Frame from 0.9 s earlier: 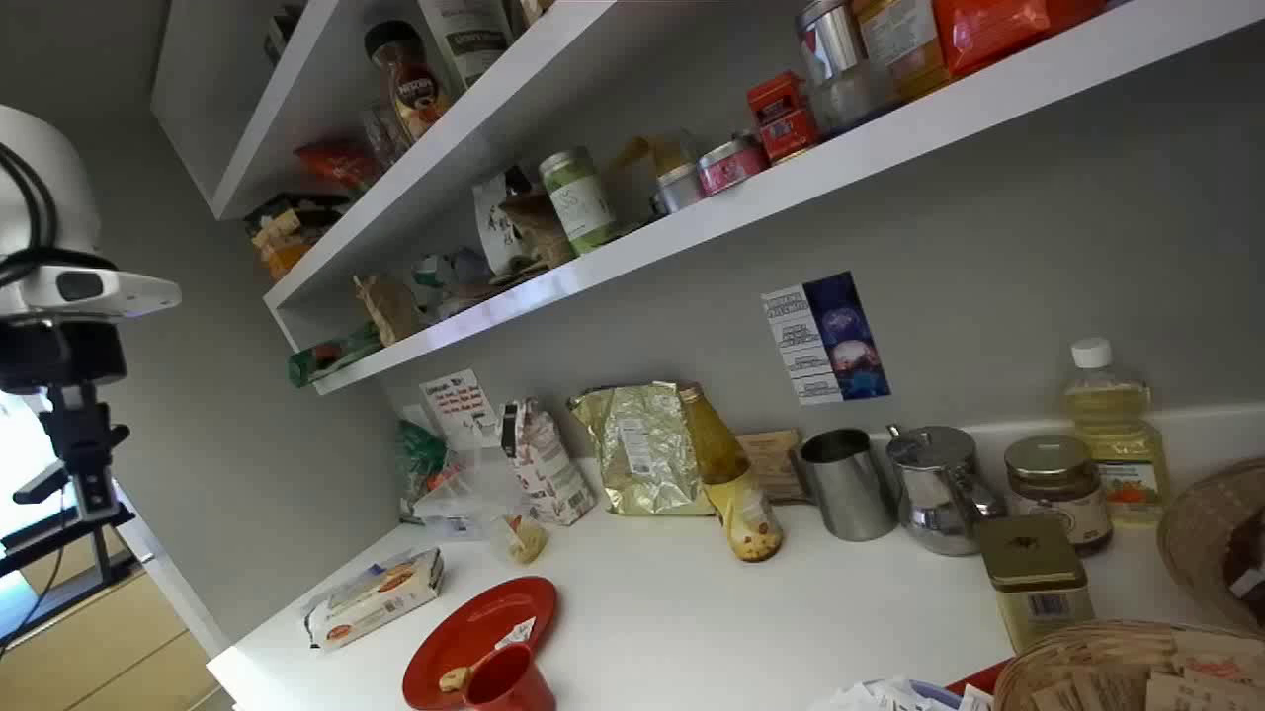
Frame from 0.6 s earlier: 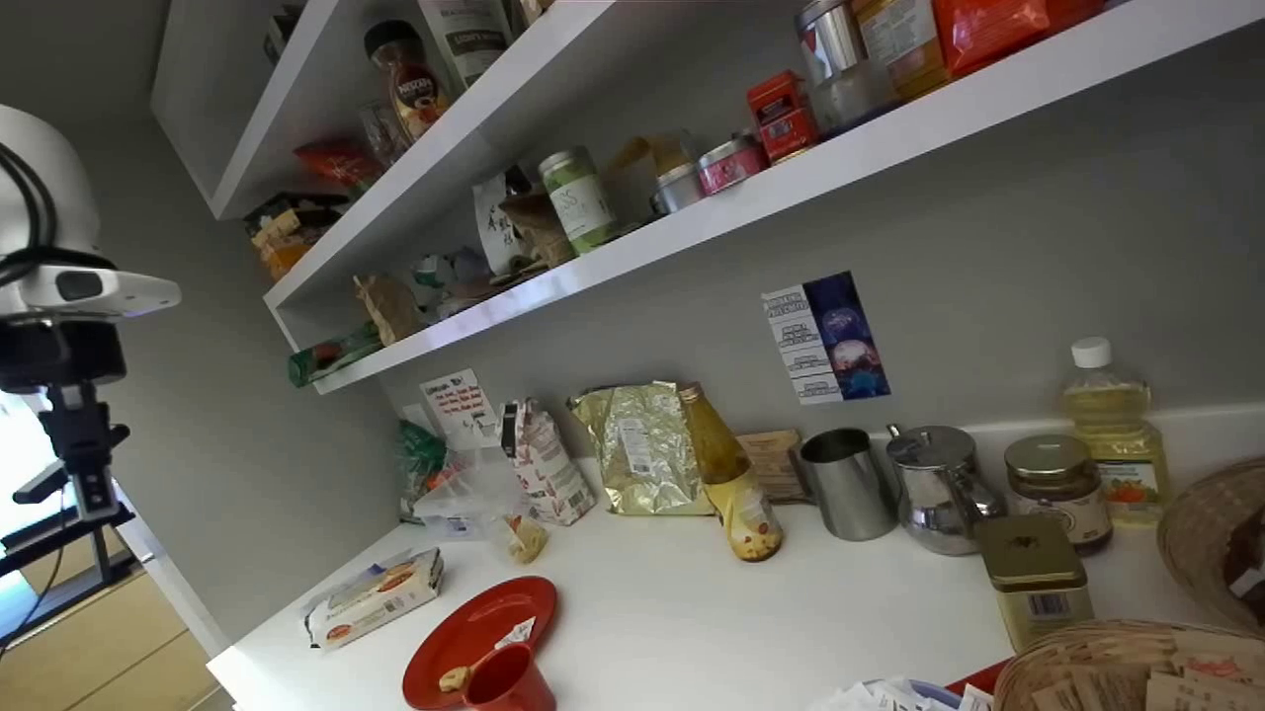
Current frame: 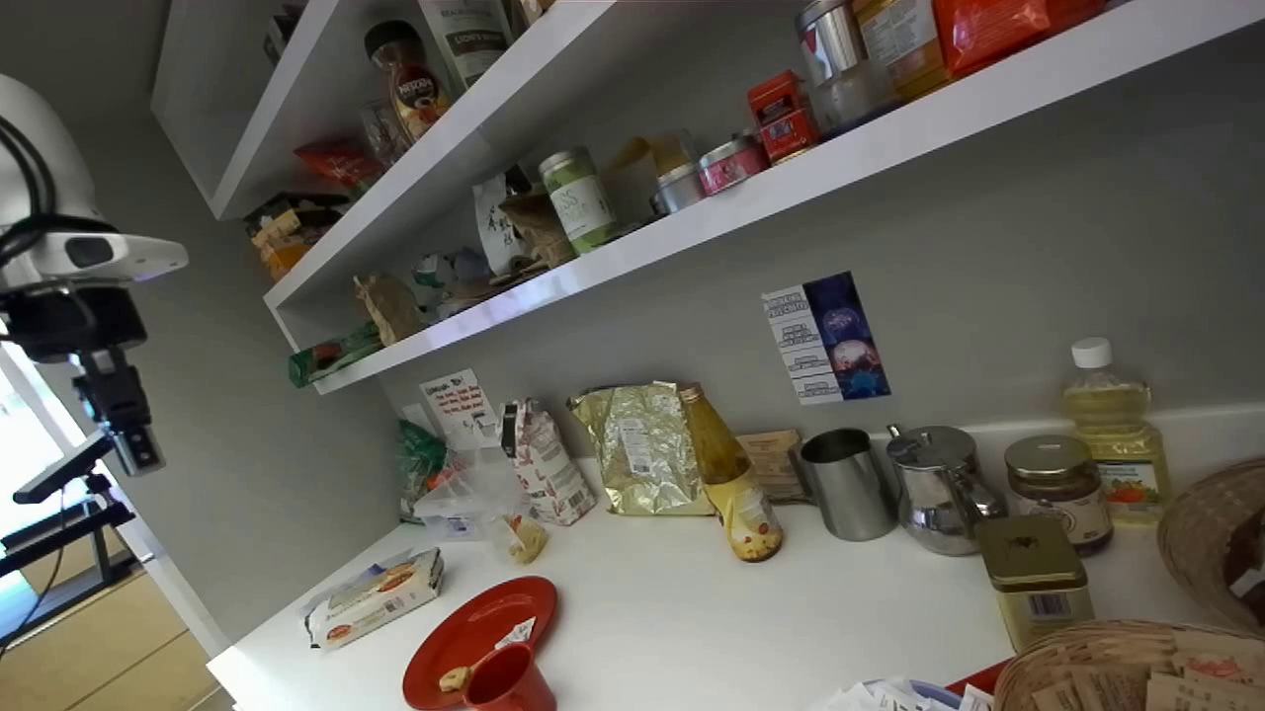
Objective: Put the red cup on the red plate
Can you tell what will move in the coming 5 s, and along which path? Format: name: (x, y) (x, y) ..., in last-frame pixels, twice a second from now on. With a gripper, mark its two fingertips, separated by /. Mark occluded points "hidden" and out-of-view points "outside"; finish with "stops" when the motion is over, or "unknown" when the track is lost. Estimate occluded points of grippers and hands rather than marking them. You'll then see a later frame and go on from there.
gripper: (154, 470)/(149, 471) (297, 459)/(281, 454) (384, 554)/(364, 538) (432, 587)/(412, 564) (453, 623)/(432, 599) (457, 677)/(440, 646) (486, 693)/(476, 650) (505, 686)/(499, 644) (510, 706)/(501, 672) outside/(523, 682) outside/(541, 697)

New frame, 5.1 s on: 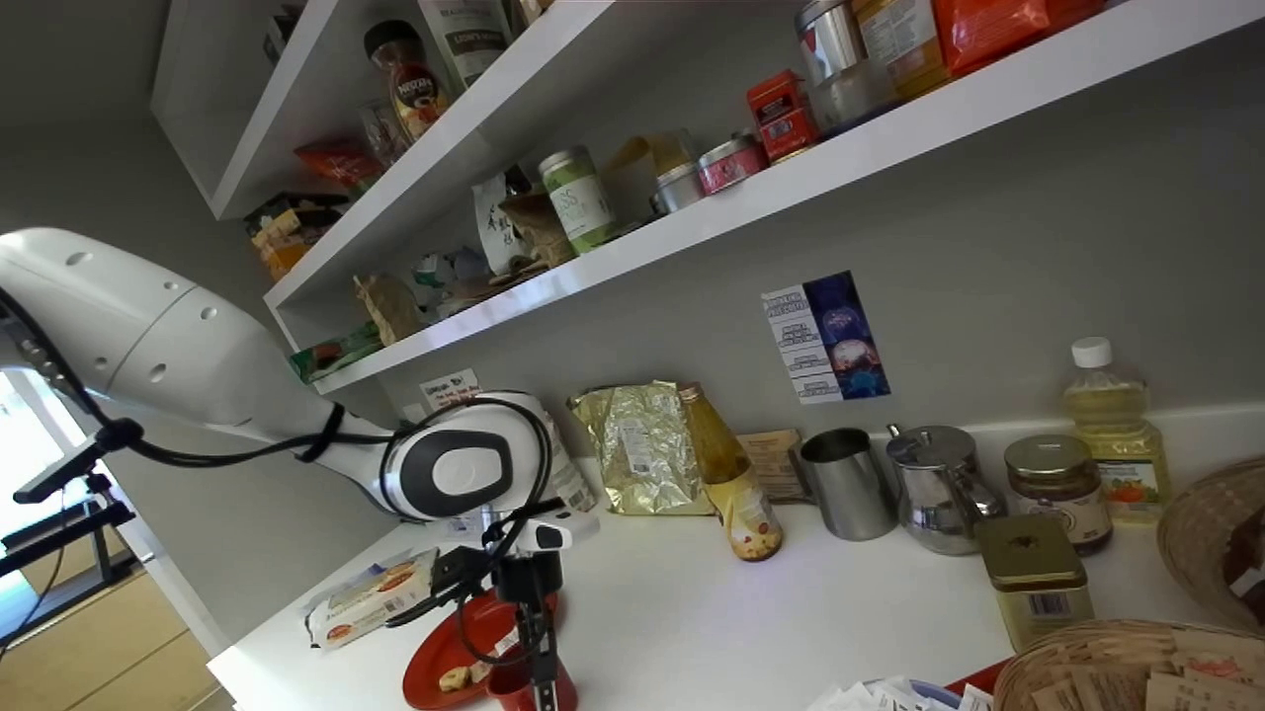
red cup: (534, 693) (539, 698) (532, 673) (484, 596) (431, 561) (414, 547) (437, 570) (436, 595) (432, 611) (440, 617) (452, 616)
gripper: outside/(543, 700) outside (543, 690)/(541, 688) (503, 604)/(501, 602) (435, 559)/(433, 558) (424, 539)/(422, 539) (458, 564)/(456, 564) (451, 602)/(449, 602) (444, 611)/(443, 610) (454, 630)/(452, 630) (466, 624)/(464, 623)

